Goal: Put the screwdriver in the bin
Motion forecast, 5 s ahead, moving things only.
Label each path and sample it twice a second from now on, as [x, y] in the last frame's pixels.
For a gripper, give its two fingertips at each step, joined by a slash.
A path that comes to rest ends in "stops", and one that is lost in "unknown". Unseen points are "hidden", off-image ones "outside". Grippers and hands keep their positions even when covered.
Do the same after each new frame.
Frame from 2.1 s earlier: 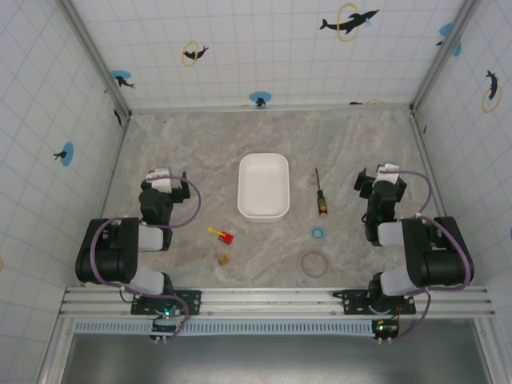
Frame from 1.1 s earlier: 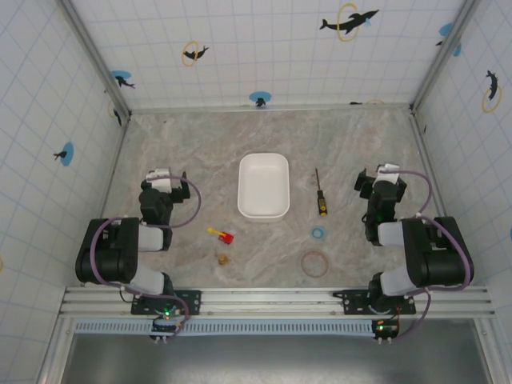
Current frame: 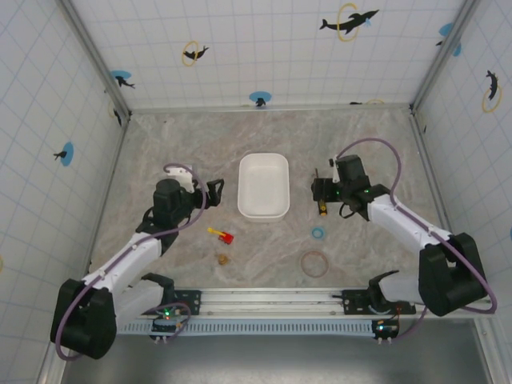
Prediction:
black and yellow screwdriver: [320, 194] [320, 194] [320, 194] [320, 194] [320, 194] [320, 190] [319, 170] [300, 150] [278, 162] [266, 177] [263, 185]
robot's left gripper: [198, 181]/[222, 181] [198, 191]/[221, 189] stops
robot's right gripper: [313, 187]/[338, 186] [310, 201]/[334, 200] [312, 204]/[334, 203] [315, 205]/[330, 204] [318, 206]/[328, 206] [319, 206]/[326, 206] [318, 184]/[324, 185] [297, 159]/[304, 161] [271, 180]/[279, 181] [264, 192]/[271, 193] [261, 198]/[268, 198]

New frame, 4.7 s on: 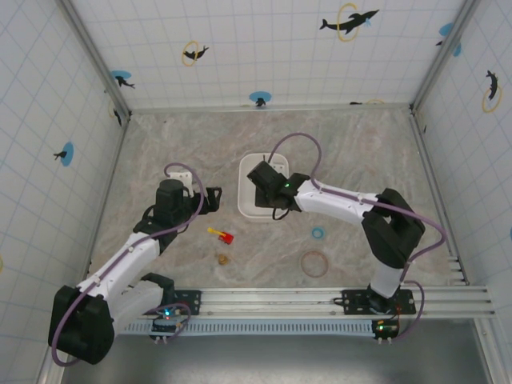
black and yellow screwdriver: [265, 182] [263, 188] [263, 193] stops
robot's left gripper: [196, 192]/[220, 190] [196, 192]/[220, 190] [196, 193]/[220, 191] [196, 193]/[220, 191] [191, 181]/[217, 180] [181, 169]/[209, 170] [173, 154]/[204, 158] [159, 165]/[189, 166] [153, 175]/[181, 173] [154, 173]/[182, 172] [157, 175]/[184, 175]
robot's right gripper: [263, 196]/[270, 196] [261, 201]/[268, 201] [260, 204]/[267, 204] [258, 204]/[270, 204] [260, 192]/[279, 192] [293, 159]/[314, 157] [360, 162]/[380, 168] [384, 169]/[404, 177] [380, 167]/[401, 174] [370, 171]/[391, 177] [367, 170]/[396, 177]

